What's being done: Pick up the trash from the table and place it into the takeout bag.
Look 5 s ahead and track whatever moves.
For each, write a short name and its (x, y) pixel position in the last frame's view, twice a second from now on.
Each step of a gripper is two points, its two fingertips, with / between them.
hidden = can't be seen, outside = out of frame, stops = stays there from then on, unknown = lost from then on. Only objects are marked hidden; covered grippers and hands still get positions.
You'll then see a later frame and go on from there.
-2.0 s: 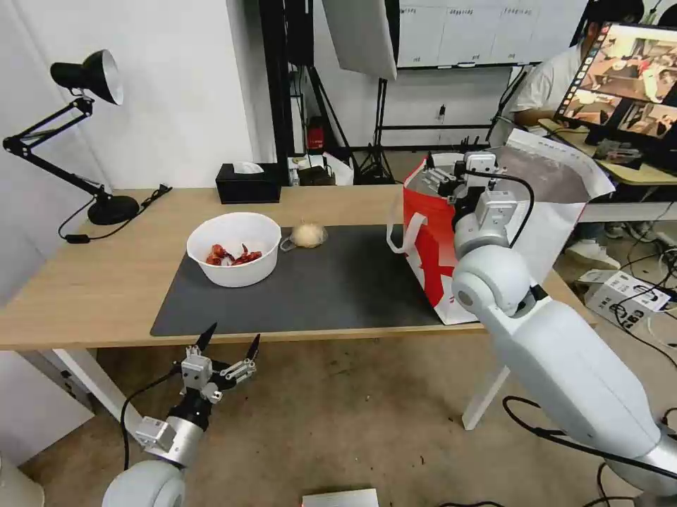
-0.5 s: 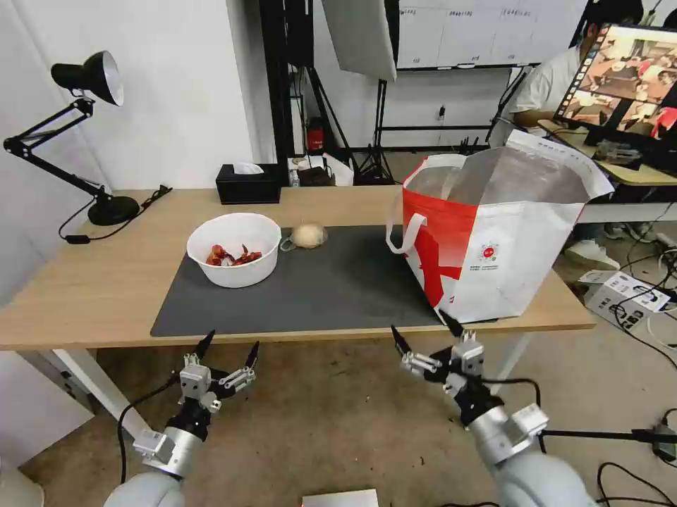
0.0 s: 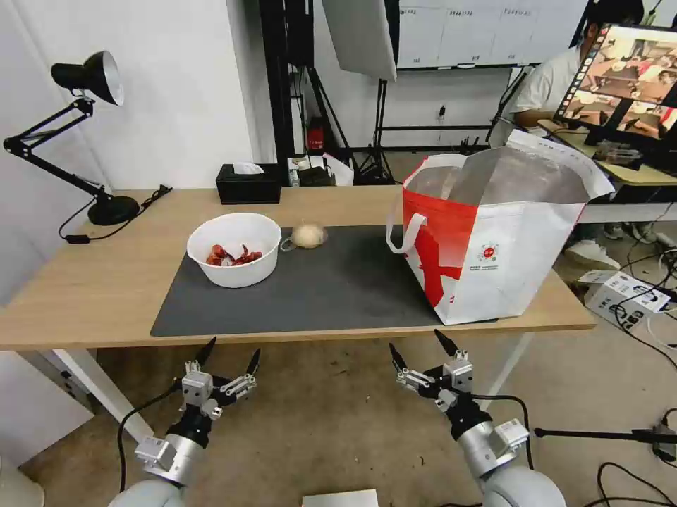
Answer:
robot's left gripper: (214, 340)/(260, 351) (201, 349)/(248, 358) (201, 355)/(248, 364) stops
robot's right gripper: (436, 333)/(392, 346) (436, 331)/(392, 344) (432, 324)/(388, 337) (392, 274)/(349, 292) (357, 219)/(316, 233) (349, 201)/(312, 207) (332, 206)/(298, 215) (329, 215)/(298, 226) (328, 223)/(298, 234) (317, 231)/(301, 237) (313, 234)/(311, 235)

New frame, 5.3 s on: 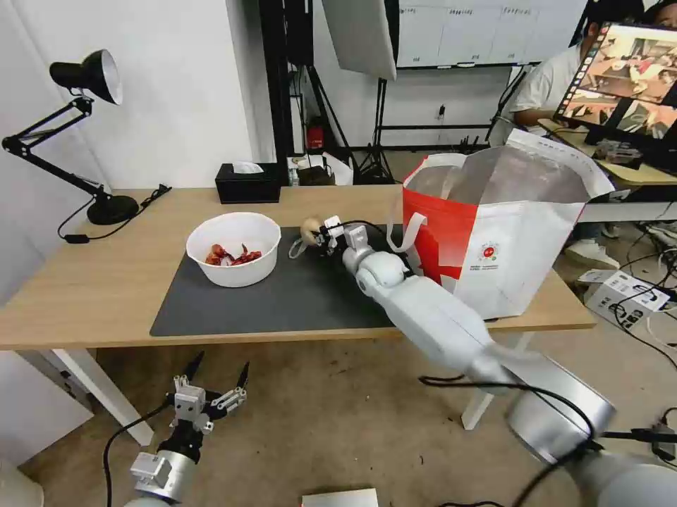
bun in clear plastic bag: (310, 232) (327, 214) (401, 152) (472, 147) (488, 146) hidden hidden hidden hidden hidden hidden
robot's right gripper: (315, 229)/(314, 230) (328, 215)/(326, 216) (409, 150)/(406, 151) (474, 151)/(471, 151) (501, 150)/(479, 150) (513, 157)/(460, 159) (506, 166)/(449, 166) (505, 159)/(447, 162) (495, 177)/(440, 182) (495, 179)/(441, 183) (470, 160)/(418, 167)

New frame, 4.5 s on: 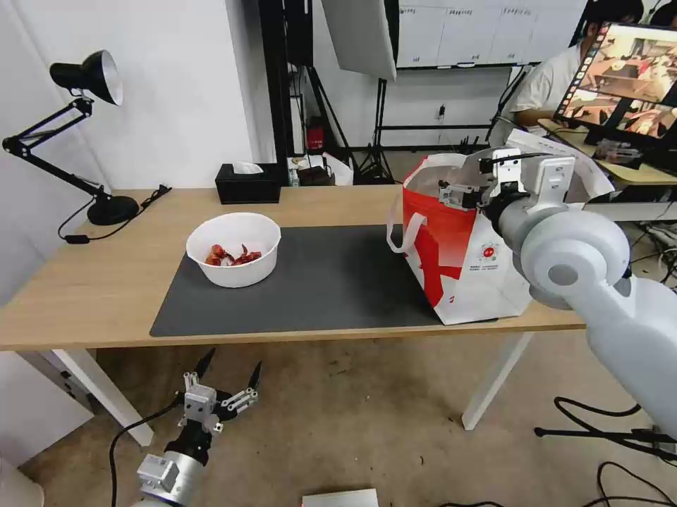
robot's left gripper: (213, 352)/(261, 364) (213, 349)/(261, 361) (215, 348)/(263, 359) (214, 350)/(262, 361) (213, 350)/(261, 360) (212, 351)/(260, 362) (213, 352)/(261, 363) (212, 351)/(259, 362) (180, 281)/(229, 292) (140, 222)/(188, 229) (164, 246)/(202, 237)
robot's right gripper: (495, 179)/(441, 183) (470, 160)/(418, 167) (450, 194)/(400, 211) (459, 238)/(409, 255) (473, 311)/(424, 319) (487, 340)/(437, 342) (486, 342)/(434, 345) stops

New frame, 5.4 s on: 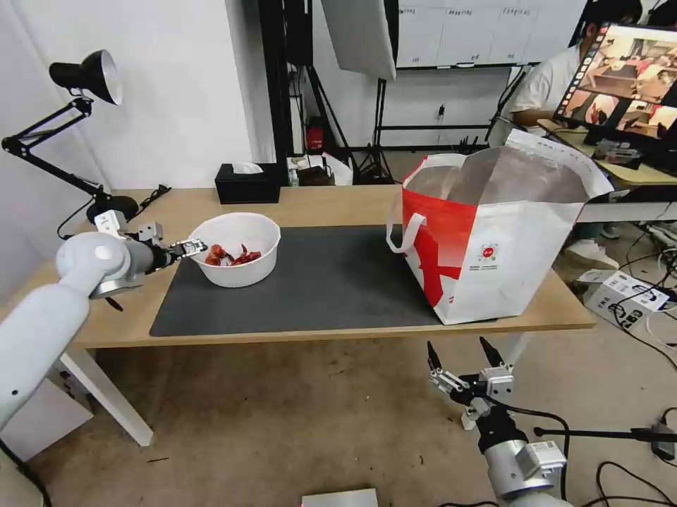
white bowl with crayfish shells: (234, 249) (234, 249) (231, 253) (234, 246) (262, 219) (326, 164) (391, 109) (446, 108) (467, 138) (479, 160) (487, 182)
robot's left gripper: (172, 261)/(207, 245) (176, 263)/(205, 250) (187, 257)/(196, 253) (195, 252)/(195, 252) (205, 218)/(205, 218) (264, 162)/(264, 162) (336, 104)/(336, 104) (399, 98)/(399, 98) (416, 123)/(417, 123) (432, 137)/(432, 137) (444, 150)/(444, 150)

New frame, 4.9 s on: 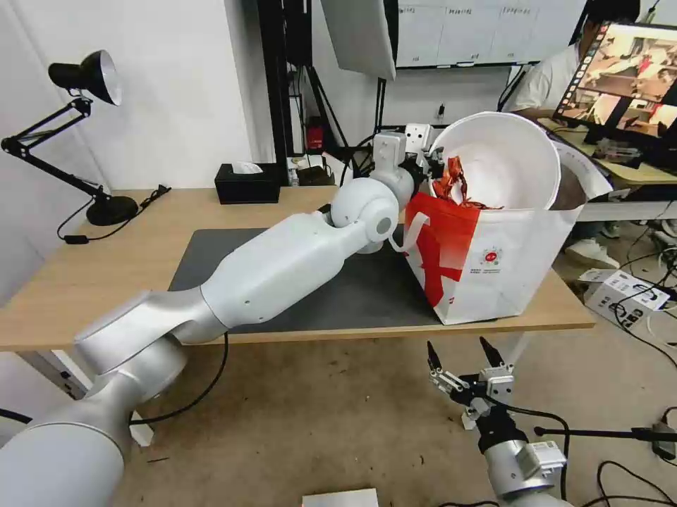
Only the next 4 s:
white bowl with crayfish shells: (494, 172) (469, 208) (462, 224) stops
robot's left gripper: (442, 147)/(442, 147) (444, 160)/(466, 163) (434, 161)/(482, 169) (372, 163)/(419, 169) (276, 210)/(318, 219) (220, 243)/(266, 252) (178, 293)/(227, 303) (150, 332)/(204, 336) (141, 356)/(197, 358)

